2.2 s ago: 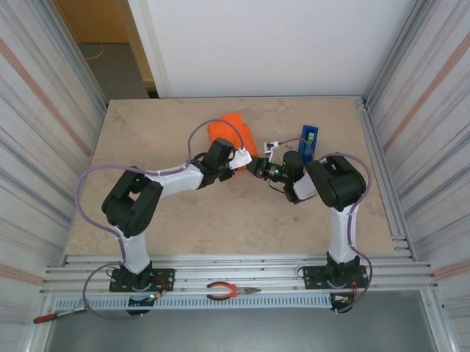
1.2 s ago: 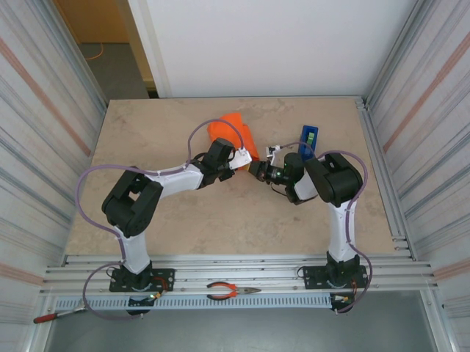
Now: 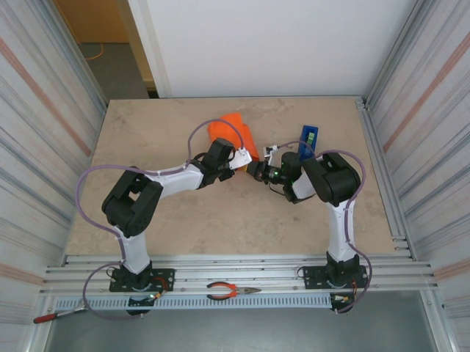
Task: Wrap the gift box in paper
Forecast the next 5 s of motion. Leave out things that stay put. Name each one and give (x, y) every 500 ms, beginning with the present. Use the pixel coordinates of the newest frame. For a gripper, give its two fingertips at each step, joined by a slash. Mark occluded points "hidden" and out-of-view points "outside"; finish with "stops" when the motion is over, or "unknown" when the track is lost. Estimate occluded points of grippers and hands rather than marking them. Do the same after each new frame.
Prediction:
gift box in orange wrapping paper: (233, 142) (233, 142) (230, 143) (228, 144) (226, 144) (226, 144) (226, 144) (226, 144) (226, 144) (233, 149) (239, 154)
robot's left gripper: (229, 157)/(232, 163) (230, 157)/(232, 163) (229, 157)/(232, 163) (222, 153)/(227, 160) (219, 147)/(226, 155) (199, 136)/(210, 142) (189, 134)/(205, 140) (181, 126)/(197, 123) (200, 133)/(213, 127) (219, 130)/(219, 130) (234, 130)/(235, 130)
robot's right gripper: (242, 166)/(242, 167) (242, 165)/(242, 165) (239, 160)/(239, 160) (240, 160)/(240, 160) (235, 159)/(236, 159) (229, 153)/(229, 153) (229, 158)/(229, 158) (235, 141)/(239, 144) (260, 155)/(266, 159) (267, 152)/(273, 157) (269, 147)/(275, 151)

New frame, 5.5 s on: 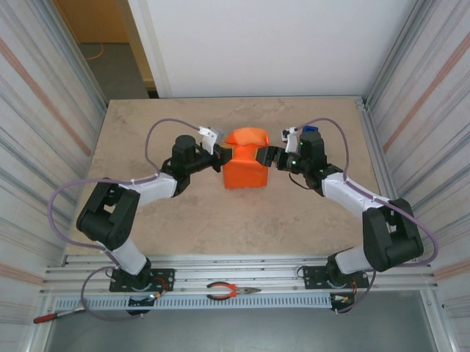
robot's left gripper: (233, 147)/(234, 148) (205, 137)/(221, 142) (209, 138)/(230, 142) (217, 143)/(238, 148) (217, 139)/(235, 143) (219, 141)/(235, 145) (220, 141)/(235, 146) (222, 141)/(236, 145) (226, 142)/(235, 145) (227, 143)/(235, 145) (219, 147)/(233, 151)
robot's right gripper: (256, 152)/(269, 155) (255, 150)/(271, 151) (253, 152)/(269, 152) (252, 152)/(267, 152) (259, 140)/(279, 142) (253, 147)/(272, 147) (259, 144)/(274, 145) (261, 138)/(276, 138) (262, 141)/(267, 141) (256, 142)/(277, 143) (256, 148)/(272, 149)

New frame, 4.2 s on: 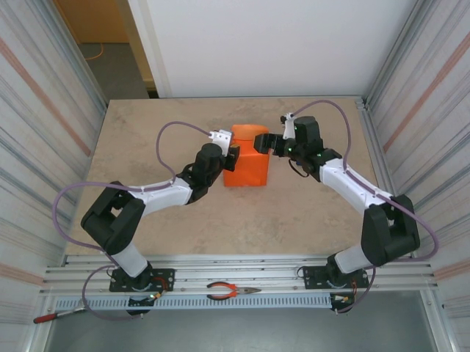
robot's left gripper: (227, 142)/(235, 145) (226, 143)/(235, 146) (209, 150)/(228, 153) (211, 151)/(231, 154) (209, 144)/(226, 146) (192, 129)/(213, 129) (214, 147)/(234, 150) (219, 142)/(234, 143) (220, 142)/(233, 143) (226, 143)/(231, 143) (229, 142)/(230, 142)
robot's right gripper: (256, 140)/(276, 141) (255, 146)/(274, 147) (257, 151)/(272, 152) (257, 152)/(271, 154) (257, 153)/(271, 154) (257, 153)/(271, 154) (257, 152)/(270, 154) (259, 151)/(281, 154) (260, 144)/(281, 145) (257, 147)/(265, 147) (261, 146)/(266, 146)

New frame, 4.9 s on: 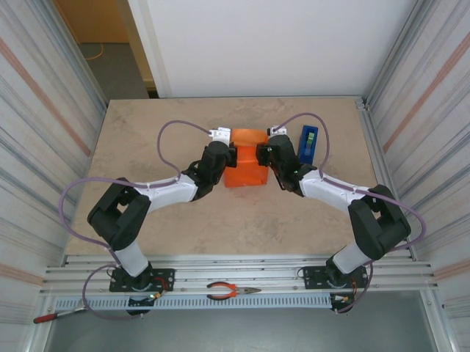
robot's left gripper: (229, 142)/(230, 142) (231, 142)/(232, 142) (200, 134)/(219, 134) (219, 148)/(232, 149) (228, 142)/(229, 142) (231, 146)/(232, 146) (216, 147)/(233, 148) (211, 147)/(230, 148) (221, 144)/(240, 145) stops
robot's right gripper: (260, 146)/(265, 146) (265, 148)/(268, 148) (263, 149)/(264, 149) (263, 149)/(264, 149) (256, 147)/(277, 150) (258, 155)/(279, 157) (262, 153)/(271, 154) (262, 153)/(271, 154) (262, 153)/(273, 155) (267, 149)/(281, 151) (264, 147)/(275, 148)

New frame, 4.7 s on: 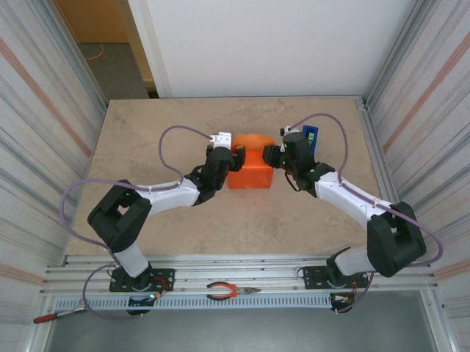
robot's left gripper: (221, 145)/(239, 147) (221, 145)/(239, 147) (221, 144)/(239, 146) (222, 144)/(239, 146) (221, 144)/(239, 146) (221, 144)/(239, 146) (221, 144)/(239, 146) (221, 144)/(239, 146) (209, 131)/(228, 131) (212, 148)/(230, 149) (226, 151)/(234, 152)
robot's right gripper: (267, 149)/(275, 150) (266, 144)/(272, 144) (287, 138)/(294, 141) (280, 144)/(280, 145) (271, 147)/(271, 147) (273, 146)/(273, 146) (263, 149)/(264, 150) (257, 154)/(258, 154) stops

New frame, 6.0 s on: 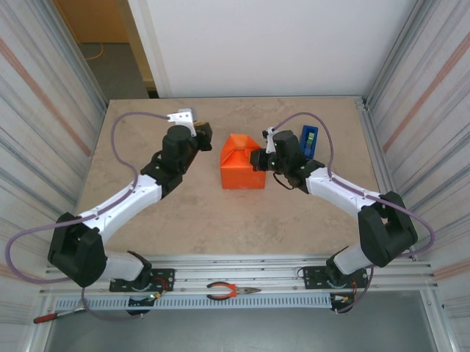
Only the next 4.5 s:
robot's left gripper: (202, 124)/(207, 124) (219, 143)/(219, 143) (233, 150)/(233, 150) (236, 151)/(242, 151) (236, 151)/(245, 151) (237, 153)/(247, 155) stops
robot's right gripper: (251, 156)/(251, 156) (251, 156)/(251, 156) (250, 156)/(251, 156) (249, 159)/(250, 159) (249, 160)/(250, 160) (254, 161)/(254, 161) (257, 163)/(257, 164) (256, 164)/(256, 164) (256, 164)/(256, 164) (270, 145)/(270, 145)

